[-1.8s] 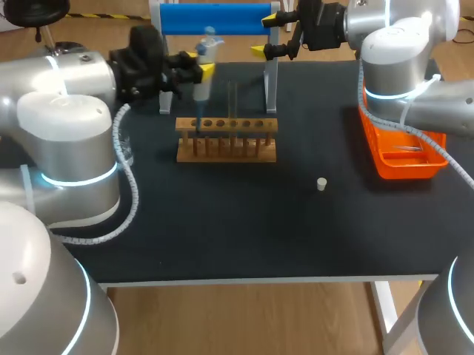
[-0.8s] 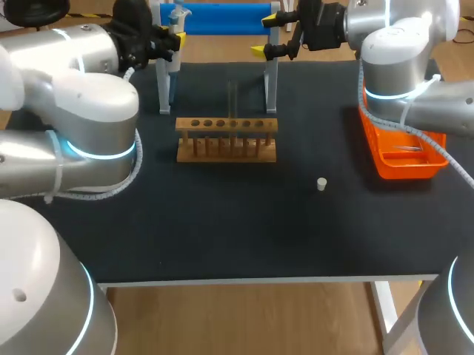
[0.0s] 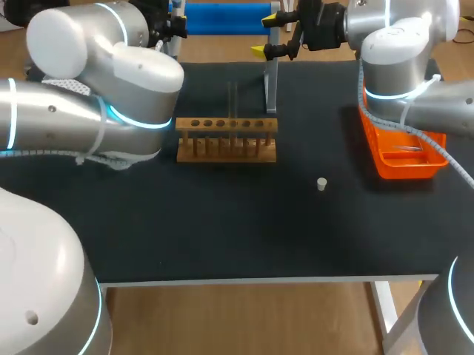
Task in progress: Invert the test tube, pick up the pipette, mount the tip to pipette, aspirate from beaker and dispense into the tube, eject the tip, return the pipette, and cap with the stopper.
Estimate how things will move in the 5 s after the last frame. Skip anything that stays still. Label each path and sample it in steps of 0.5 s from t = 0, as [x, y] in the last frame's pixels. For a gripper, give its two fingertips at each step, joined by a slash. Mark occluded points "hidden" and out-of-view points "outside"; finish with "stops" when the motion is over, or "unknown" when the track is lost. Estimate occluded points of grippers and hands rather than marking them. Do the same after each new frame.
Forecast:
robot's left gripper: [174, 16]/[183, 19] [174, 13]/[183, 16] [174, 12]/[183, 14] [176, 11]/[185, 13] [177, 16]/[186, 17] [178, 20]/[187, 21] [167, 15]/[199, 20] [185, 4]/[219, 12] [203, 14]/[231, 33] [215, 37]/[231, 62] [224, 57]/[234, 81]

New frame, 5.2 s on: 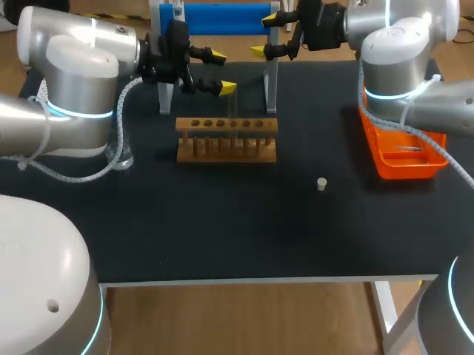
robot's left gripper: [227, 61]/[235, 85] [235, 70]/[240, 94] [241, 81]/[246, 105] [242, 85]/[248, 109] [244, 90]/[249, 114] stops
robot's right gripper: [250, 50]/[259, 25] [250, 50]/[259, 25] [250, 50]/[259, 25] [250, 50]/[259, 25] [250, 50]/[259, 25] [250, 50]/[259, 25] [250, 50]/[259, 25] [262, 62]/[270, 37] [307, 102]/[314, 74] [342, 138]/[348, 108] [354, 159]/[360, 130]

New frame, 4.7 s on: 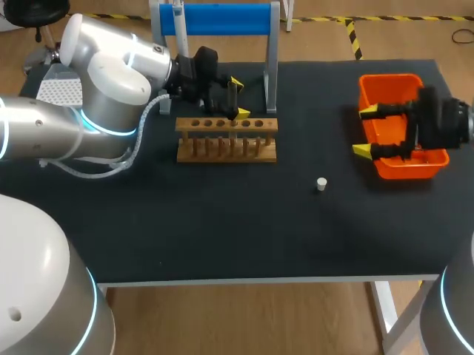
robot's right gripper: [351, 148]/[357, 118] [352, 167]/[359, 139] [343, 179]/[353, 151] [336, 188]/[347, 161] [325, 193]/[336, 167] [316, 195]/[328, 170] [314, 191]/[322, 174] [313, 190]/[320, 176] stops

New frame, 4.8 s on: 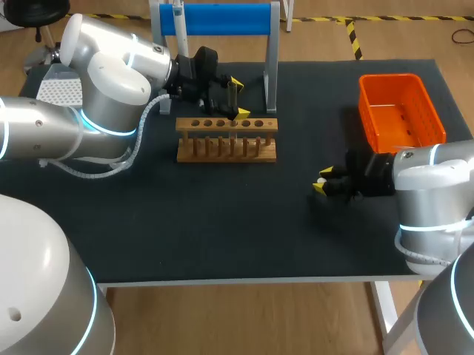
small white stopper: [321, 184] [321, 184] [321, 183] [319, 179] [317, 174] [314, 158] [311, 139] [309, 123] [303, 116] [287, 98] [268, 83]
robot's right gripper: [313, 186]/[318, 177] [313, 186]/[318, 177] [314, 185]/[318, 178] [314, 184]/[317, 180] [311, 179]/[314, 174] [309, 150]/[311, 145] [301, 127]/[303, 121] [302, 126]/[303, 120] [299, 122]/[301, 116] [280, 100]/[281, 95] [260, 84]/[261, 78]

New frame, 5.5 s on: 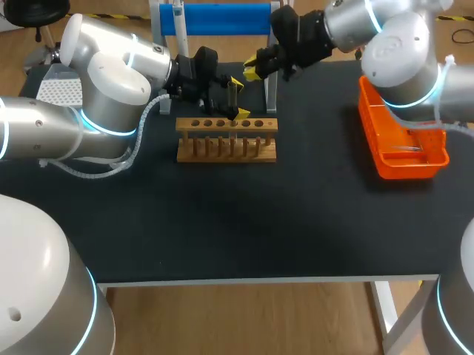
small white stopper: [250, 72] [238, 70] [233, 72] [233, 75] [233, 79] [233, 82] stops
robot's right gripper: [243, 76]/[243, 70] [232, 74]/[232, 69] [226, 75]/[227, 70] [225, 79]/[226, 74] [226, 83]/[226, 78] [226, 87]/[227, 82] [227, 91]/[228, 86] [230, 95]/[233, 70] [238, 84]/[239, 73] [234, 75]/[234, 75] [227, 74]/[227, 74]

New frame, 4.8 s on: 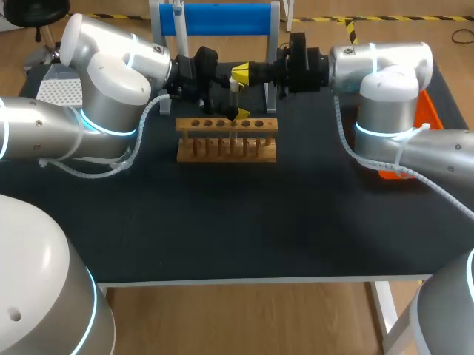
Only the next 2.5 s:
robot's right gripper: [229, 74]/[229, 74] [225, 74]/[225, 74] [223, 77]/[223, 77] [223, 77]/[223, 77] [227, 66]/[227, 66] [256, 81]/[259, 64]

